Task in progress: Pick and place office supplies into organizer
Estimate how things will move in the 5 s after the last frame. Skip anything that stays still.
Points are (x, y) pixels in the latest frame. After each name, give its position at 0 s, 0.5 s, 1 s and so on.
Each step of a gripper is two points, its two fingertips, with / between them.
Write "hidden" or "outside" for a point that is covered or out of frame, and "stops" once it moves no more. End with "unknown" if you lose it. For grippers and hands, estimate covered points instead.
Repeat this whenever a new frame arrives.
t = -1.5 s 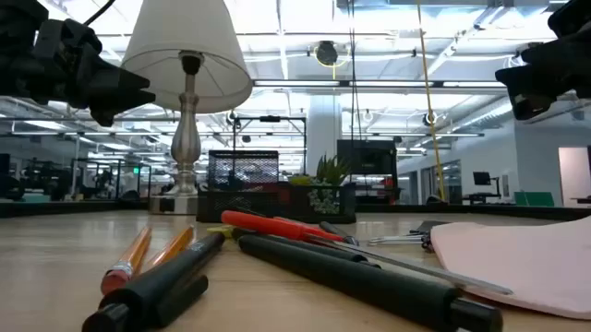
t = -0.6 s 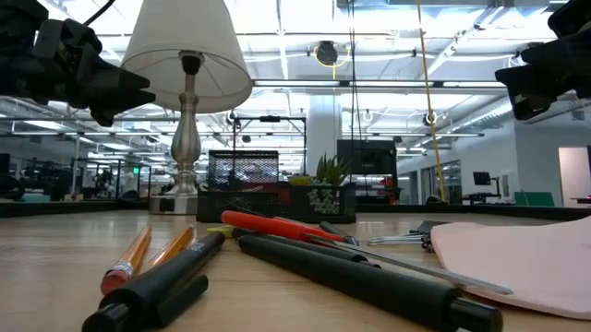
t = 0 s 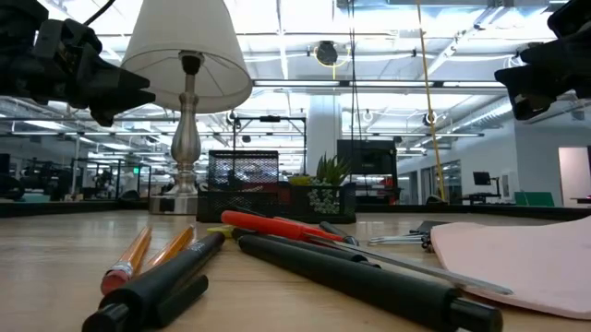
robot's right gripper: (517, 67)/(495, 83) (513, 33)/(493, 57) (520, 9)/(496, 36) (502, 42)/(482, 66) (482, 66)/(458, 83) (423, 111)/(399, 123) (434, 143)/(408, 148) (456, 163)/(417, 168) (456, 208)/(418, 206) (455, 225)/(418, 221) (440, 222)/(417, 221)

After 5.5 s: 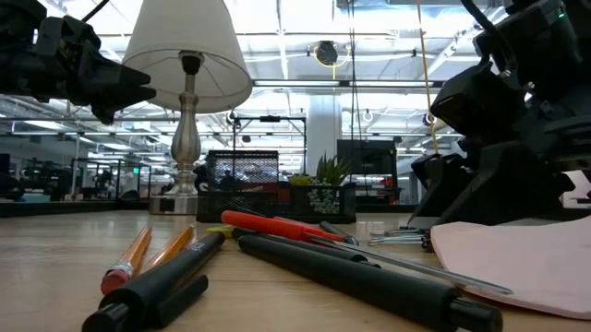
black binder clip: (416, 228) (331, 157) (261, 104) (247, 133) (222, 171) hidden hidden hidden hidden hidden hidden
black binder clip: (417, 242) (417, 242) (417, 242) (417, 242) (417, 242) (417, 242) (417, 242) (417, 242) (417, 242) (419, 243) (436, 240)
robot's right gripper: (432, 216)/(411, 216) (353, 127)/(342, 136) (263, 91)/(267, 100) (253, 144)/(260, 148) (235, 170)/(245, 169) (245, 168)/(256, 167) (308, 132)/(312, 136) (388, 159)/(386, 157) (417, 186)/(416, 185) (446, 214)/(439, 213) (476, 197)/(470, 194)

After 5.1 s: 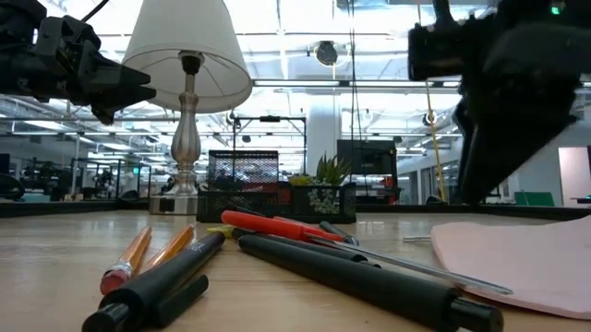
black binder clip: (440, 240) (440, 240) (440, 240) (440, 240) (440, 240) (440, 240) (440, 240) (440, 240) (327, 211) (282, 178) (253, 172)
robot's right gripper: (469, 183)/(464, 181) (467, 159)/(465, 170) (514, 141)/(510, 161) (465, 183)/(481, 196) (439, 206)/(469, 219) (460, 230)/(487, 237) (476, 236)/(492, 238) (454, 233)/(463, 234) (329, 203)/(344, 208) (256, 168)/(272, 176) (252, 159)/(267, 161)

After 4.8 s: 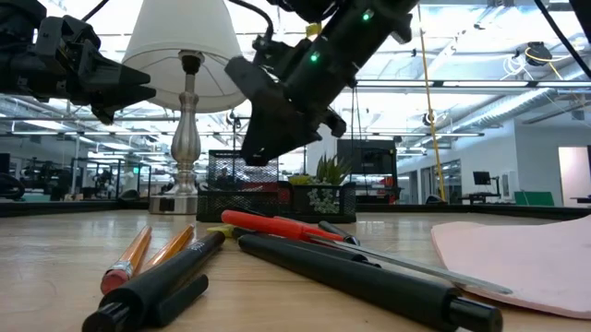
black binder clip: (255, 158) (250, 193) (248, 207) stops
robot's right gripper: (251, 152)/(266, 155) (250, 164)/(265, 168) (243, 159)/(263, 164) (325, 76)/(332, 102) (521, 65)/(512, 113) (564, 117)/(568, 206) outside outside outside (564, 196)/(564, 198) (579, 181)/(579, 182)

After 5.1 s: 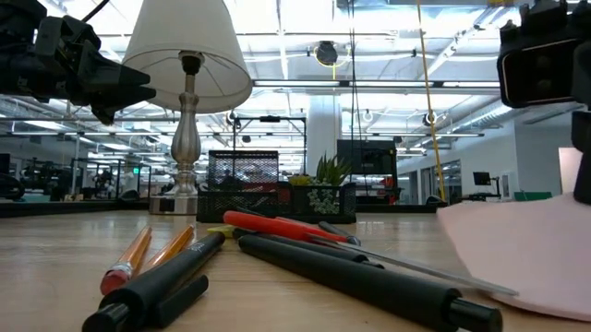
pink sticky notes: (530, 250) (523, 239) (516, 229) (491, 212) (397, 168) (321, 138) (316, 179) (318, 212) stops
red-handled scissors: (340, 243) (346, 241) (353, 240) (358, 239) stops
robot's right gripper: (579, 176)/(579, 177) outside outside (477, 170)/(477, 170) (358, 83)/(358, 83) (338, 113)/(338, 113) (333, 153)/(333, 153) (324, 143)/(326, 147) (342, 67)/(339, 79) (443, 16)/(432, 31) outside/(456, 3)

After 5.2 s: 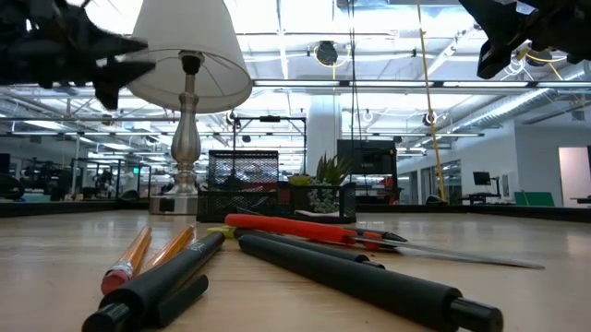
red-handled scissors: (358, 239) (358, 239) (358, 239) (358, 239) (358, 239) (358, 239) (356, 238) (346, 233) (335, 227) (327, 219) (325, 197)
black pen: (311, 248) (311, 248) (311, 248) (311, 248) (311, 248) (311, 248) (313, 247) (323, 244) (334, 241) (341, 236) (336, 227)
black pen: (159, 283) (159, 283) (159, 283) (159, 283) (159, 283) (159, 283) (160, 283) (168, 284) (176, 284) (182, 284) (182, 284)
robot's left gripper: (155, 64)/(147, 46) (167, 88)/(154, 69) (249, 98)/(242, 86) (278, 126)/(267, 117) (255, 153)/(240, 149) (262, 182)/(242, 185) (265, 214)/(246, 222) (266, 216)/(245, 225) (265, 216)/(243, 227) (263, 233)/(256, 238) (284, 191)/(281, 192)
robot's right gripper: outside/(457, 4) outside/(456, 6) outside/(456, 7) outside/(456, 7) outside/(457, 7) outside/(456, 15) (468, 4)/(455, 21) stops

